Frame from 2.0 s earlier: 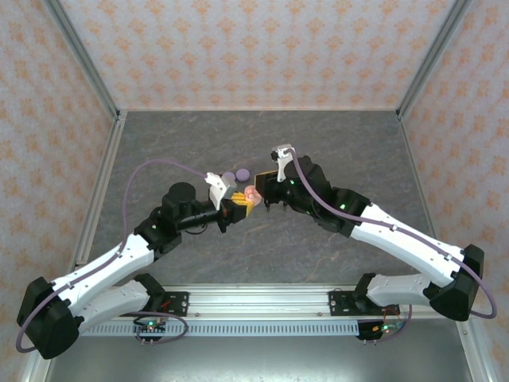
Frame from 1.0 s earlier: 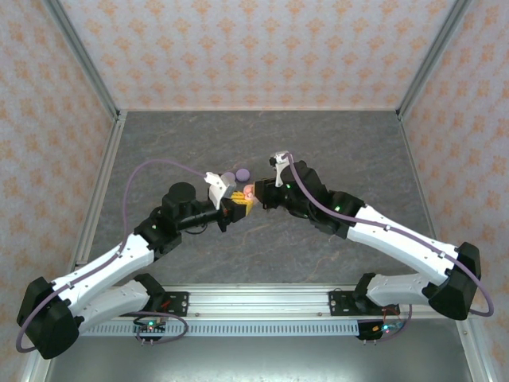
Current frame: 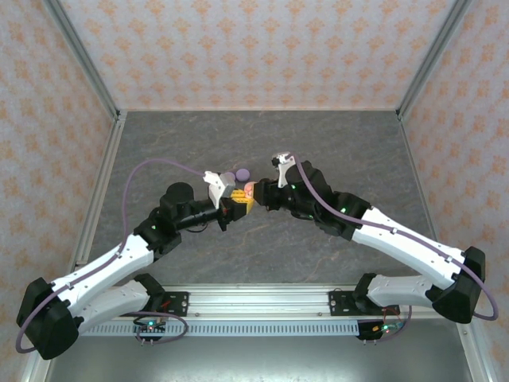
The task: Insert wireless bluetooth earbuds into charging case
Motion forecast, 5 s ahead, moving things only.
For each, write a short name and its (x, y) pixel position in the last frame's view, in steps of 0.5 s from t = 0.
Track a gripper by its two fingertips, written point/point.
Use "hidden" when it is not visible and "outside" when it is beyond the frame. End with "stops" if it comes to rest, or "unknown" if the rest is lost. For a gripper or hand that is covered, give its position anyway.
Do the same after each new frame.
pink charging case: (252, 192) (252, 192) hidden hidden (249, 198) stops
robot's left gripper: (251, 197)/(253, 200) (250, 197)/(252, 200) (251, 200)/(253, 204) (252, 201)/(253, 204) (251, 201)/(253, 204) (241, 201)/(243, 202) (248, 200)/(250, 200) (239, 196)/(251, 199) (219, 180)/(240, 187) (206, 185)/(228, 193) (205, 185)/(227, 193)
robot's right gripper: (252, 189)/(258, 186) (258, 181)/(274, 171) (245, 197)/(254, 186) (246, 196)/(252, 186) (257, 193)/(267, 183) (280, 183)/(294, 181) (284, 187)/(301, 185) (282, 188)/(303, 189) (261, 188)/(281, 187) (253, 184)/(270, 184) (255, 186)/(271, 185)

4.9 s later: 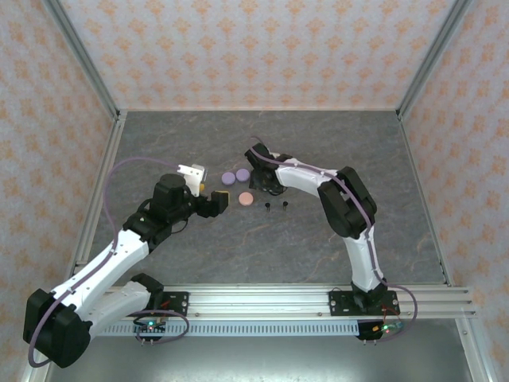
black charging case: hidden hidden (274, 178) (277, 188) (278, 196) (278, 198) (277, 198) (276, 196) (263, 194) (253, 191) (251, 190)
robot's left gripper: (205, 185)/(227, 193) (205, 185)/(227, 193) (210, 186)/(230, 195) (236, 183)/(248, 196) (259, 191)/(267, 202) (271, 193)/(278, 201) (275, 197)/(279, 202) (276, 197)/(278, 200) (260, 194)/(262, 197) (248, 190)/(250, 194) (248, 190)/(250, 194)
robot's right gripper: (255, 186)/(271, 185) (258, 185)/(269, 184) (263, 181)/(273, 174) (275, 197)/(280, 184) (275, 202)/(277, 188) (274, 204)/(276, 190) (274, 207)/(275, 193) (273, 211)/(277, 187) (275, 203)/(291, 173) (264, 199)/(278, 175) (257, 190)/(273, 167)

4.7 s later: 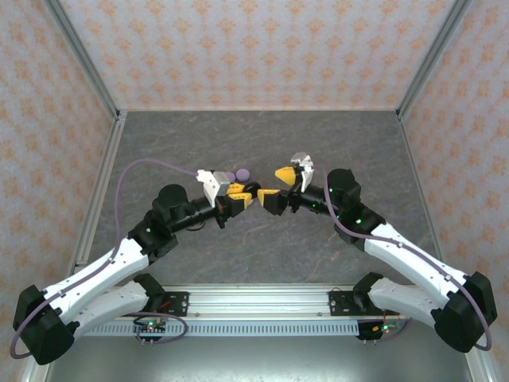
black charging case: (251, 190) (251, 190) (251, 190) (251, 192) (251, 194) (251, 197) stops
robot's left gripper: (247, 190)/(250, 194) (248, 190)/(250, 194) (247, 191)/(250, 195) (247, 192)/(250, 195) (247, 192)/(249, 196) (247, 199)/(249, 203) (248, 199)/(250, 207) (249, 198)/(253, 211) (250, 201)/(253, 210) stops
robot's right gripper: (259, 197)/(274, 173) (256, 187)/(272, 164) (253, 182)/(270, 161) (250, 180)/(268, 161) (264, 189)/(276, 164) (264, 214)/(262, 189) (257, 205)/(256, 200) (257, 206)/(256, 201) (257, 208)/(256, 203) (257, 207)/(256, 202) (258, 209)/(256, 195)

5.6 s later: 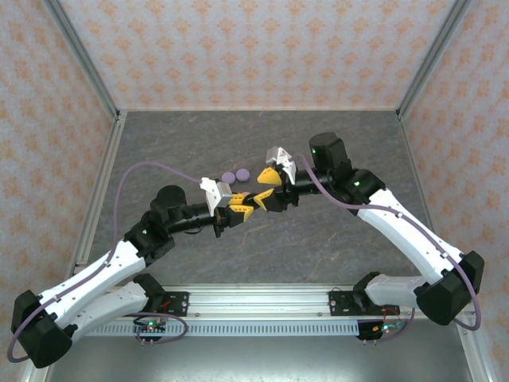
black earbud: hidden (267, 207) (267, 207) (267, 207) (267, 207) (267, 207) hidden hidden (254, 193) (249, 193) (246, 196)
robot's right gripper: (257, 201)/(257, 181) (255, 191)/(257, 173) (272, 170)/(286, 159) (268, 200)/(279, 198) (263, 206)/(271, 205) (263, 206)/(268, 205) (264, 205)/(267, 204) (268, 177)/(270, 176) (259, 188)/(260, 184) (248, 193)/(249, 189) (246, 194)/(248, 191)

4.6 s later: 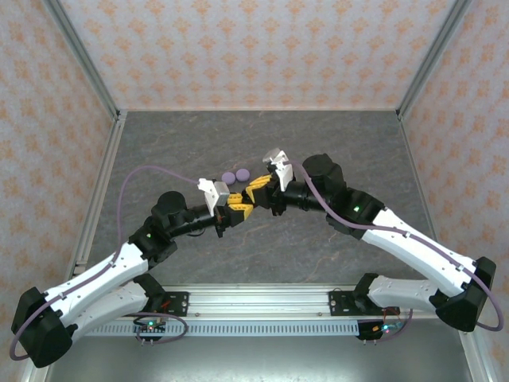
robot's right gripper: (247, 192)/(249, 188) (246, 194)/(248, 191) (245, 200)/(247, 194) (255, 187)/(265, 172) (283, 180)/(298, 176) (281, 204)/(293, 202) (278, 203)/(287, 202) (280, 204)/(286, 203) (281, 190)/(286, 190) (274, 175)/(278, 174) (253, 185)/(257, 182)

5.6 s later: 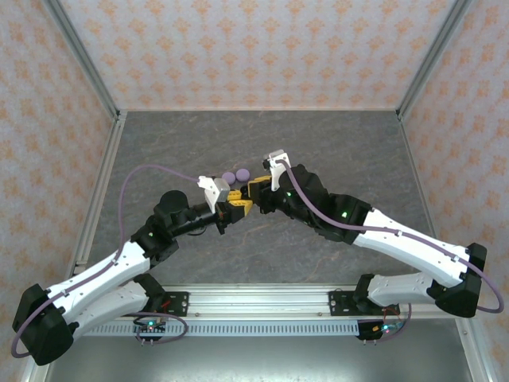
black charging case: (250, 194) (250, 194) (250, 194) (249, 194) (249, 194) (249, 193) (250, 195) (251, 196) (252, 198) (251, 203) (244, 221)
robot's left gripper: (249, 197)/(251, 201) (249, 197)/(251, 201) (249, 197)/(251, 201) (248, 197)/(251, 201) (249, 196)/(251, 200) (248, 196)/(250, 199) (250, 197)/(252, 201) (251, 200)/(253, 204) (252, 200)/(253, 205) (251, 202)/(253, 205) (242, 225)/(244, 227)
robot's right gripper: (248, 186)/(252, 183) (247, 186)/(251, 184) (248, 186)/(252, 183) (250, 188)/(254, 185) (248, 189)/(252, 187) (245, 191)/(254, 185) (260, 183)/(274, 171) (247, 198)/(253, 188) (249, 197)/(253, 188) (265, 184)/(277, 176) (290, 176)/(307, 179)

